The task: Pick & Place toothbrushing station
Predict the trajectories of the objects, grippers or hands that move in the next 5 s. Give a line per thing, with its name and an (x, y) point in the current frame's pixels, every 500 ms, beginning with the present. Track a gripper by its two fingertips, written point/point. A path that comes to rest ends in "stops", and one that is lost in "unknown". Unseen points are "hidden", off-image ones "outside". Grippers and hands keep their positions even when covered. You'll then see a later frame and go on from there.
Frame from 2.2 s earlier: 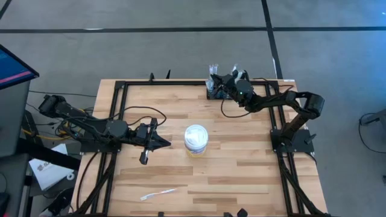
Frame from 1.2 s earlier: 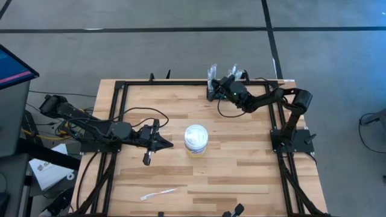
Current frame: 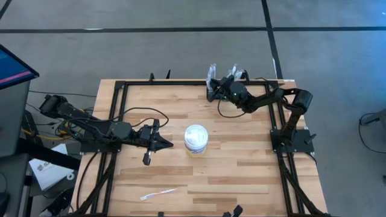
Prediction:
robot's left gripper: (174, 145)/(174, 145) (174, 145)/(174, 145) (174, 145)/(174, 145) (174, 145)/(174, 145) (174, 145)/(174, 145) (171, 153)/(171, 153) (162, 172)/(162, 172) (156, 187)/(156, 187) (151, 194)/(151, 197) (147, 194)/(148, 198) (143, 195)/(144, 199)
robot's right gripper: (208, 81)/(210, 79) (211, 79)/(212, 78) (210, 83)/(211, 81) (210, 84)/(215, 79) (214, 81)/(219, 76) (214, 89)/(219, 83) (210, 104)/(212, 98) (209, 110)/(211, 105) stops

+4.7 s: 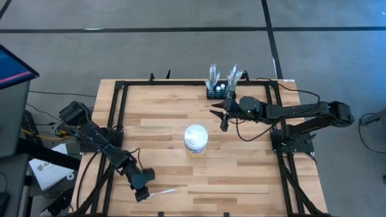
wrapped orange toothbrush: (158, 193) (158, 193) (160, 194) (164, 192) (171, 179) (179, 159) (183, 150) (185, 144) (187, 139) (188, 135) (188, 135)
robot's left gripper: (143, 195)/(145, 199) (143, 195)/(144, 199) (145, 198)/(145, 199) (147, 201)/(147, 201) (156, 192)/(156, 192) (169, 172)/(169, 172) (175, 162)/(175, 162) (178, 156)/(178, 156) (179, 153)/(179, 153) stops
robot's right gripper: (210, 111)/(211, 106) (210, 111)/(212, 107) (210, 111)/(212, 107) (208, 117)/(209, 112) (207, 129)/(207, 123) (206, 138)/(207, 132) (193, 145)/(194, 140) (187, 149)/(188, 145) stops

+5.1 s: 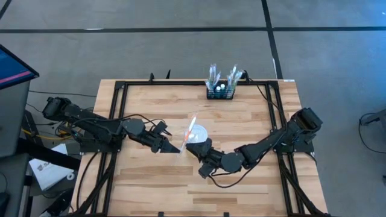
wrapped orange toothbrush: (188, 134) (187, 135) (189, 137) (191, 137) (193, 136) (196, 128) (199, 124) (212, 117) (222, 105) (225, 93) (223, 85)
robot's left gripper: (180, 152)/(180, 152) (180, 152)/(180, 152) (180, 152)/(180, 152) (180, 152)/(180, 152) (180, 149)/(180, 150) (174, 146)/(174, 146) (175, 147)/(174, 147) (173, 150)/(173, 150) (173, 150)/(173, 150) stops
robot's right gripper: (187, 147)/(187, 145) (183, 148)/(183, 146) (178, 142)/(178, 141) (179, 141)/(179, 141) (180, 139)/(180, 139) (182, 131)/(182, 131) (189, 122)/(189, 122) (203, 113)/(203, 113) (215, 100)/(215, 100) (218, 90)/(218, 90) (216, 80)/(216, 80)

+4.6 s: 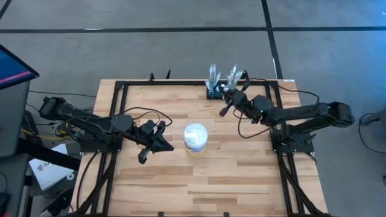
wrapped orange toothbrush: (226, 90) (222, 84) (219, 79) (217, 79) (216, 79) (214, 80) (213, 80) (212, 81) (211, 82) (210, 84) (210, 85)
robot's right gripper: (218, 88)/(218, 88) (216, 79)/(216, 79) (214, 75)/(214, 75) (212, 73)/(212, 73) (212, 74)/(212, 74) (211, 77)/(211, 77) (210, 79)/(210, 79) (210, 80)/(210, 80) (210, 80)/(210, 80) (208, 81)/(212, 79) (209, 79)/(214, 75)

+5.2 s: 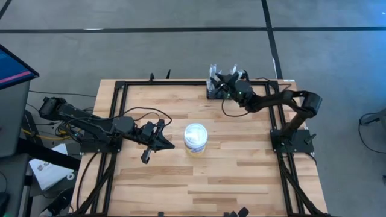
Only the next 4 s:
robot's left gripper: (175, 147)/(175, 148) (175, 147)/(175, 148) (175, 147)/(175, 148) (175, 141)/(174, 141) (160, 131)/(160, 131) (154, 126)/(154, 127) stops
robot's right gripper: (210, 78)/(214, 74) (211, 81)/(215, 77) (213, 108)/(215, 103) (215, 128)/(215, 123) (225, 129)/(226, 123) (241, 125)/(242, 120) (249, 129)/(248, 124) (250, 145)/(248, 139) (251, 139)/(249, 134)

